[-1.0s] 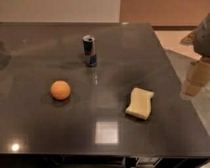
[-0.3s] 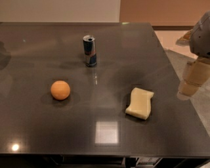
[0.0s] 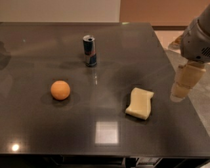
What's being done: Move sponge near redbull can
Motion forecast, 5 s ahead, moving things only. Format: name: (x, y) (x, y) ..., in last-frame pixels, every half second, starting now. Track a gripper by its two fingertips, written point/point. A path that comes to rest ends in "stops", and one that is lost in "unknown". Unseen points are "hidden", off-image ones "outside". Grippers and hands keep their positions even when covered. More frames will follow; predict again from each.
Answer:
yellow sponge: (140, 103) (140, 103) (140, 103) (140, 103) (140, 103) (140, 103) (139, 100) (138, 94) (135, 81) (127, 72) (118, 66)
robot gripper: (176, 100)/(169, 48) (167, 106)/(159, 56) (159, 114)/(148, 66) (155, 120)/(143, 73) (152, 122)/(139, 80) (149, 119)/(138, 85) (146, 111)/(138, 86) (144, 102)/(137, 83) (140, 89)/(135, 72) (132, 78)/(128, 63) (122, 71)/(119, 58)

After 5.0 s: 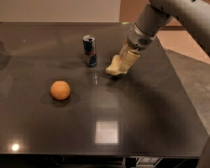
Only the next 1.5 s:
yellow sponge: (118, 66) (111, 63) (109, 63) (108, 63)
robot gripper: (122, 71)/(119, 58) (115, 68)/(114, 56) (113, 67)/(111, 56) (112, 68)/(111, 56)

